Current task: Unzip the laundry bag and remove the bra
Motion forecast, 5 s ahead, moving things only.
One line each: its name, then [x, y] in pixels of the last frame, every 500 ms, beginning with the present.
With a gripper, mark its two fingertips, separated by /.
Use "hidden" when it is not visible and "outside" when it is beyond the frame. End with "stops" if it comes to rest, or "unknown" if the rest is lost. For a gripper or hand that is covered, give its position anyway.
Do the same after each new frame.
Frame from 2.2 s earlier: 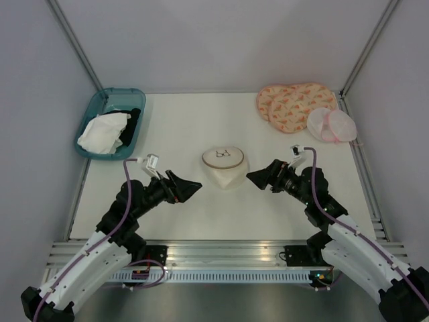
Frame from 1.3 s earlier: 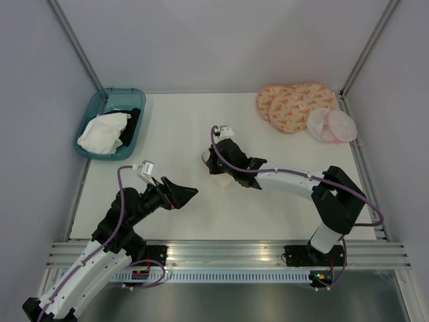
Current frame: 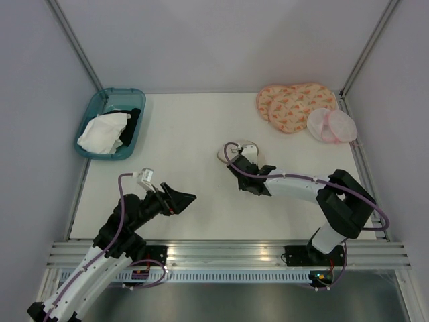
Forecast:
round white mesh laundry bag with tan zipper: [241, 159] [237, 152] [219, 147] [218, 147] [218, 147] [219, 145] [227, 146] [229, 159] [228, 171] [229, 178] [229, 183]
robot's left gripper: [183, 196]/[195, 195] [184, 197]/[194, 196] [183, 197]/[194, 195] [182, 195]/[194, 194] [181, 195]/[192, 193] [180, 197]/[191, 195] [178, 198]/[190, 197] [189, 188]/[199, 189] [196, 188]/[202, 185] [201, 184]/[204, 177] [205, 183]/[208, 176]
robot's right gripper: [246, 182]/[246, 182] [261, 159]/[261, 159] [234, 134]/[234, 134] [244, 122]/[259, 123] [220, 165]/[235, 168] [215, 158]/[227, 164] [231, 158]/[231, 158] [230, 160]/[230, 160] [237, 167]/[237, 167] [239, 180]/[239, 180] [238, 181]/[238, 181]

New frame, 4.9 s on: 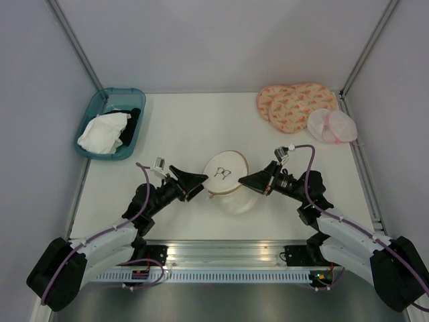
round white mesh laundry bag with tan zipper: [230, 182] [221, 183] [206, 183] [197, 183] [196, 182] [195, 181] [195, 182] [196, 182] stops
robot's left gripper: [205, 184]/[207, 176] [208, 180]/[208, 180] [189, 178]/[189, 178] [186, 182]/[186, 182] [185, 179]/[185, 179] [185, 179]/[185, 179] [186, 178]/[186, 178] [187, 181]/[187, 181] [189, 185]/[189, 185] stops
robot's right gripper: [239, 181]/[239, 181] [238, 185]/[238, 185] [241, 182]/[251, 184] [209, 201]/[219, 198] [192, 195]/[199, 193] [195, 201]/[203, 199] [194, 194]/[199, 193] [205, 194]/[205, 194] [213, 193]/[213, 193] [213, 196]/[213, 196] [218, 199]/[218, 199]

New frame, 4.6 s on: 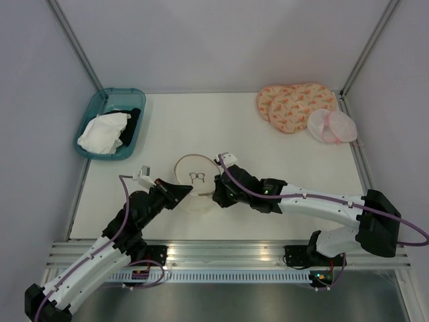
round white mesh laundry bag with tan zipper: [197, 184] [200, 184] [209, 183] [217, 178] [218, 178] [214, 182] [213, 183] [212, 184] [214, 183] [219, 178] [228, 170]
robot's left gripper: [191, 186]/[191, 186] [190, 184]/[190, 184] [200, 184]/[200, 184] [210, 159]/[216, 157] [197, 176]/[207, 168] [201, 190]/[206, 183] [201, 195]/[205, 185] [201, 201]/[205, 186] [210, 188]/[210, 188] [212, 172]/[212, 172] [221, 161]/[221, 161]
robot's right gripper: [214, 197]/[215, 197] [221, 198]/[221, 198] [237, 190]/[237, 190] [236, 192]/[236, 192] [227, 195]/[227, 195] [213, 199]/[213, 199] [214, 197]/[214, 197] [214, 199]/[214, 199] [211, 209]/[211, 209] [229, 199]/[229, 199] [254, 183]/[254, 183]

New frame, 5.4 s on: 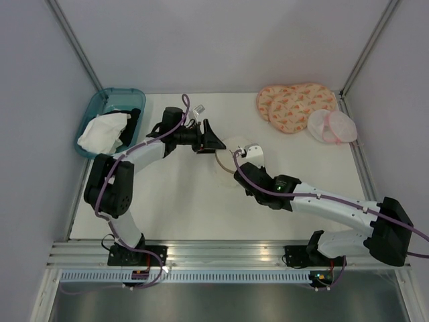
round white mesh laundry bag with tan zipper: [235, 162] [233, 170] [228, 175] [225, 176] [225, 169] [225, 162] [221, 165] [221, 167] [224, 168] [226, 168] [222, 169]
robot's left gripper: [219, 151]/[226, 147] [204, 183]/[215, 175] [211, 182]/[219, 174] [215, 179]/[215, 179] [217, 172]/[217, 172] [206, 147]/[218, 140] [208, 188]/[221, 180] [212, 184]/[220, 176] [213, 171]/[214, 170] [208, 176]/[219, 167] [207, 190]/[219, 181]
robot's right gripper: [250, 180]/[250, 180] [234, 192]/[234, 192] [221, 194]/[221, 194] [224, 198]/[224, 198] [251, 191]/[251, 191] [240, 187]/[240, 187] [226, 190]/[226, 190] [219, 194]/[219, 194] [237, 194]/[237, 194] [237, 192]/[237, 192] [223, 194]/[223, 194]

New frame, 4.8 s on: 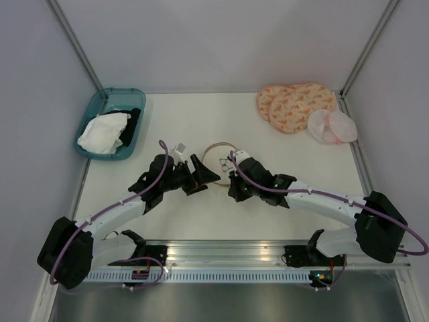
round white mesh laundry bag with tan zipper: [223, 168] [219, 171] [220, 174] [221, 172] [231, 173] [238, 174] [239, 175] [240, 175] [240, 177] [246, 178] [247, 177]
robot's left gripper: [207, 186]/[219, 177] [210, 187]/[218, 179] [214, 182]/[215, 181] [216, 179]/[216, 179] [210, 182]/[222, 173] [200, 182]/[212, 176] [208, 180]/[222, 178] [224, 174]/[224, 174] [224, 173]/[224, 173] [219, 180]/[219, 180] [219, 181]/[219, 181]
robot's right gripper: [229, 193]/[229, 193] [220, 197]/[220, 197] [226, 201]/[226, 201] [245, 193]/[245, 193] [256, 178]/[256, 178] [259, 175]/[276, 172] [245, 175]/[262, 171] [225, 173]/[240, 167] [228, 172]/[245, 167] [276, 163]/[295, 164] [240, 169]/[255, 167]

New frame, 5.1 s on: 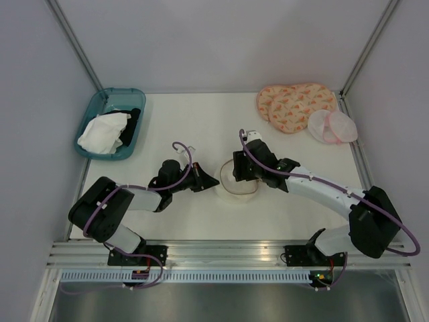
round white mesh laundry bag with tan zipper: [247, 177] [247, 177] [247, 177] [246, 182] [243, 191] [233, 215] [236, 198] [236, 192] [230, 188] stops
white bra: [239, 179] [239, 179] [239, 179] [240, 183] [237, 190] [221, 204] [225, 196] [226, 192] [223, 189] [224, 190] [227, 192]
robot's left gripper: [219, 182]/[219, 182] [219, 181]/[219, 181] [219, 182]/[219, 182] [219, 184]/[219, 184] [215, 185]/[221, 183] [217, 184]/[220, 183] [219, 184]/[224, 178] [213, 176]/[216, 176] [193, 171]/[208, 175] [187, 178]/[203, 179] [201, 181]/[201, 181]
robot's right gripper: [234, 173]/[246, 170] [227, 180]/[238, 177] [226, 174]/[226, 174] [234, 171]/[234, 171] [233, 184]/[233, 184] [223, 193]/[223, 193] [227, 185]/[227, 185] [233, 185]/[233, 185] stops

